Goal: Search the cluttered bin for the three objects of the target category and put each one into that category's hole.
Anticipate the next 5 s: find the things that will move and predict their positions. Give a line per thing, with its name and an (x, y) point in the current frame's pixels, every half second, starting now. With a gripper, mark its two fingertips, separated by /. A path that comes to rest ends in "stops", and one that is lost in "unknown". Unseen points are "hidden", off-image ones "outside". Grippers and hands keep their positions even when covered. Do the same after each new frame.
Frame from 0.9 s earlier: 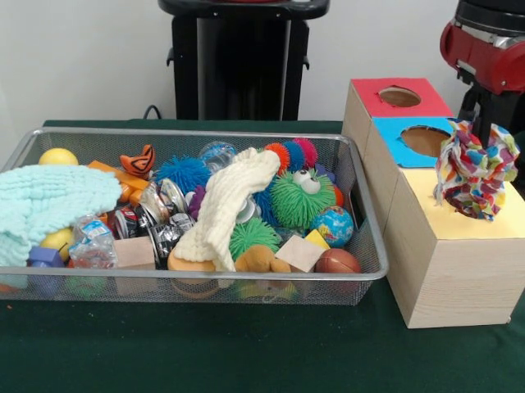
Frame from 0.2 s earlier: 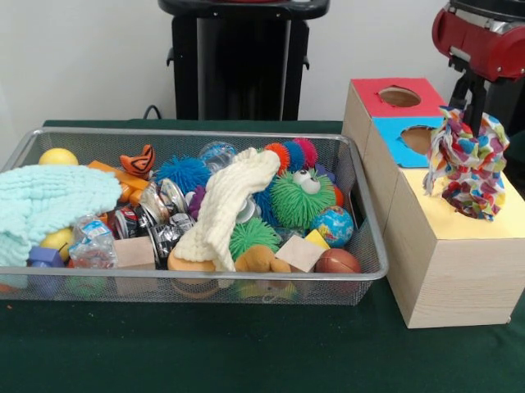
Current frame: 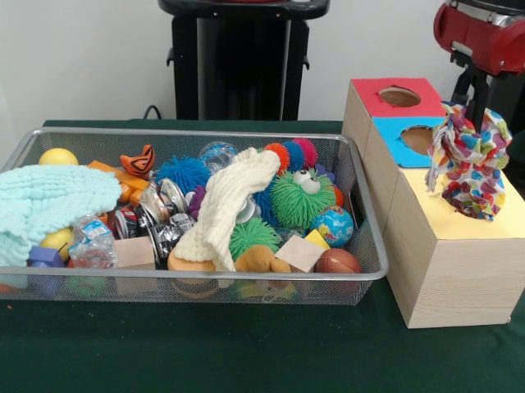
crumpled multicolored paper: (470, 145) (471, 150) (470, 166) (475, 183) (479, 194) (476, 205) hidden hidden hidden hidden hidden
gripper: (449, 125)/(449, 125) (451, 129)/(451, 129) (450, 145)/(450, 145) (457, 168)/(457, 168) (464, 184)/(464, 184) (455, 204)/(455, 204) (440, 240)/(440, 240) (421, 236)/(421, 236) (420, 224)/(420, 224) (419, 225)/(419, 225) (420, 239)/(420, 239)

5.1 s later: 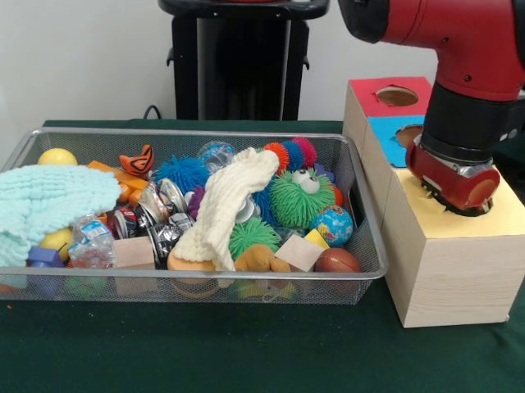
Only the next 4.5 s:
crumpled multicolored paper: hidden (462, 213) (463, 210) (463, 210) (470, 208) (474, 207) (476, 203) (472, 199) stops
gripper: (424, 238)/(424, 238) (446, 240)/(430, 229) (449, 236)/(432, 225) (449, 236)/(432, 225) (440, 227)/(439, 227) (438, 223)/(438, 223) (448, 186)/(448, 186) (476, 142)/(476, 142) (462, 136)/(462, 136) (419, 143)/(419, 143)

